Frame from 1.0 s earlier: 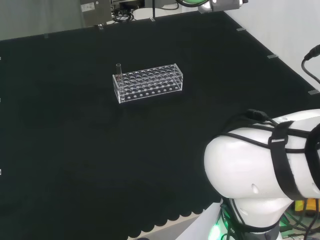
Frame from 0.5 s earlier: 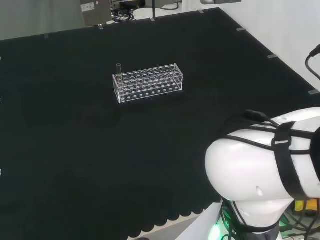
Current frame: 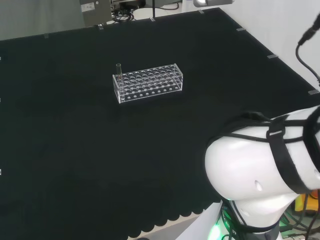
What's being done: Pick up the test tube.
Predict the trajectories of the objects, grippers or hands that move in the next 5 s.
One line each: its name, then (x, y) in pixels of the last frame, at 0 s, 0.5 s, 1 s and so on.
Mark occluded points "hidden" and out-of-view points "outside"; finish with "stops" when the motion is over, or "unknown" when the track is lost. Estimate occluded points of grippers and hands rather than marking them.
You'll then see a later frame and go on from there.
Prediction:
robot's hand: outside outside (139, 3) (132, 20) (130, 39) (129, 53) (126, 66) (125, 73) (126, 74) (125, 73) (115, 71)

